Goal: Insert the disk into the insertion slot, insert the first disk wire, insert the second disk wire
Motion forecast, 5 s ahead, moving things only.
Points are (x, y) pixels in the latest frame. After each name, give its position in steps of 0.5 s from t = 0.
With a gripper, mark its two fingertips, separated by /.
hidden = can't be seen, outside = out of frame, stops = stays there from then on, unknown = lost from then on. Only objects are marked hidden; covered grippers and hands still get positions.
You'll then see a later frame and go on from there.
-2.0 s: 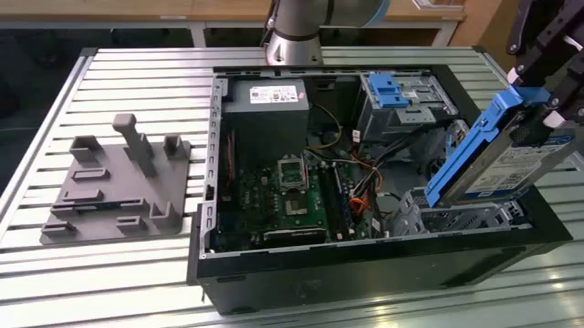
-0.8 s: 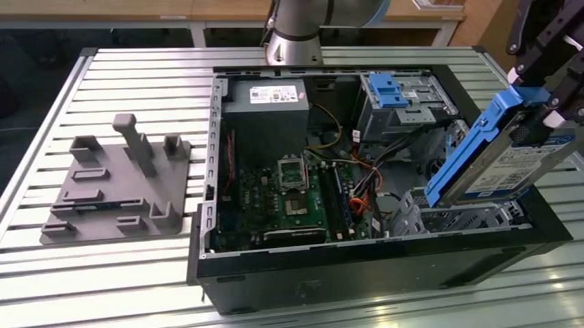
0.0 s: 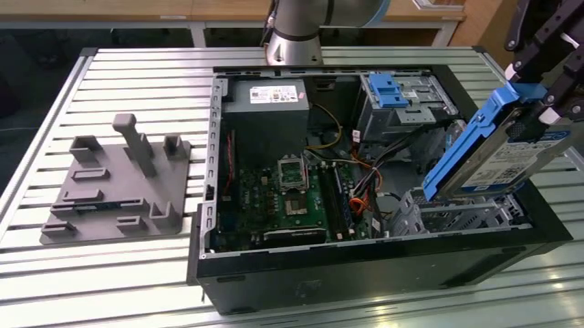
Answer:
gripper: (500, 110)/(517, 132) (499, 108)/(515, 130) (499, 108)/(515, 130) (499, 108)/(515, 130) (499, 105)/(514, 127) (499, 104)/(515, 125) (499, 104)/(514, 125) (497, 106)/(512, 127) (495, 108)/(510, 129) (493, 111)/(508, 131) (491, 113)/(506, 134)

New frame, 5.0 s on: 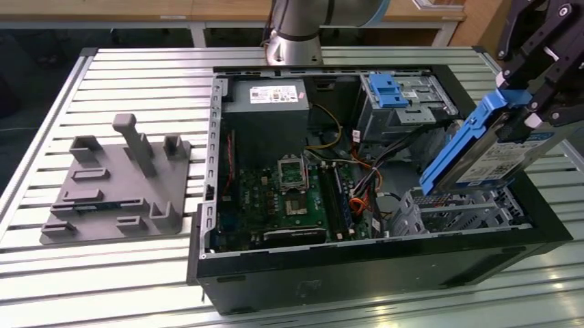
hard disk in blue caddy: (497, 143) (495, 145) (494, 147) (492, 149) (490, 150) (488, 153) (486, 155) (484, 158) (482, 160) (479, 163) (477, 167)
gripper: (491, 113)/(506, 134) (489, 116)/(503, 137) (487, 119)/(501, 140) (486, 121)/(500, 142) (484, 124)/(498, 145) (482, 127)/(495, 147) (480, 129)/(493, 150) (479, 132)/(491, 152) (477, 135)/(489, 155) (473, 139)/(486, 159) (471, 142)/(483, 162)

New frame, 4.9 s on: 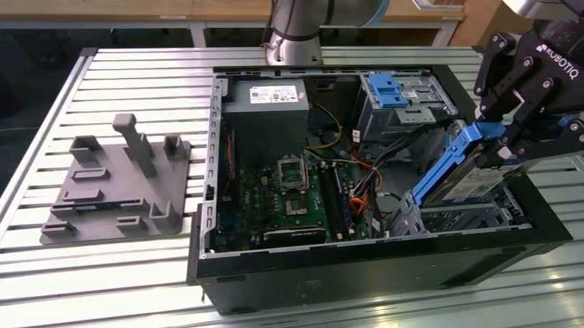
hard disk in blue caddy: (477, 166) (475, 169) (472, 173) (463, 182) (453, 193) (443, 208) (436, 217) stops
gripper: (471, 142)/(483, 162) (469, 146)/(480, 166) (465, 151)/(476, 171) (462, 155)/(473, 175) (460, 155)/(473, 179) (458, 150)/(477, 184) (458, 150)/(477, 184) (458, 150)/(477, 184) (458, 150)/(477, 184) (458, 150)/(477, 184) (456, 143)/(475, 174)

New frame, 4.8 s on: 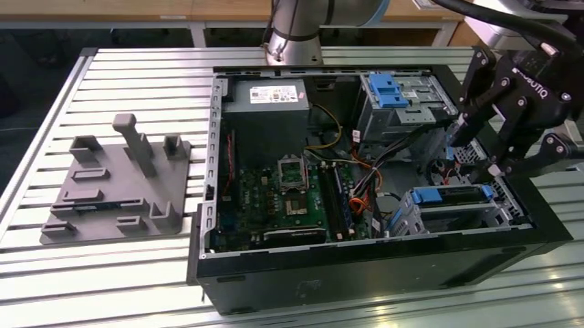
gripper: (457, 146)/(476, 179) (455, 137)/(473, 168) (453, 131)/(471, 160) (452, 124)/(470, 151) (455, 126)/(473, 153) (465, 129)/(485, 155) (476, 132)/(497, 158) (478, 137)/(499, 163) (476, 142)/(497, 167) (476, 146)/(497, 171) (477, 149)/(497, 174)

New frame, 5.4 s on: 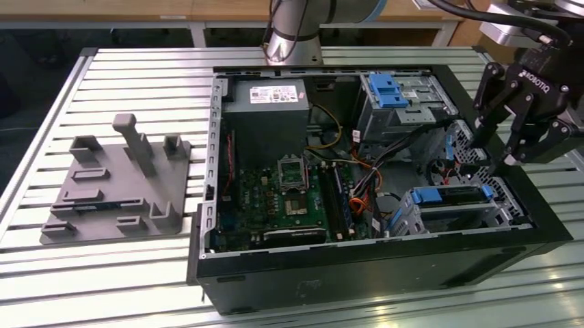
gripper: (475, 149)/(494, 174) (473, 151)/(490, 173) (472, 156)/(485, 173) (468, 158)/(481, 175) (468, 159)/(480, 175) (468, 160)/(480, 177) stops

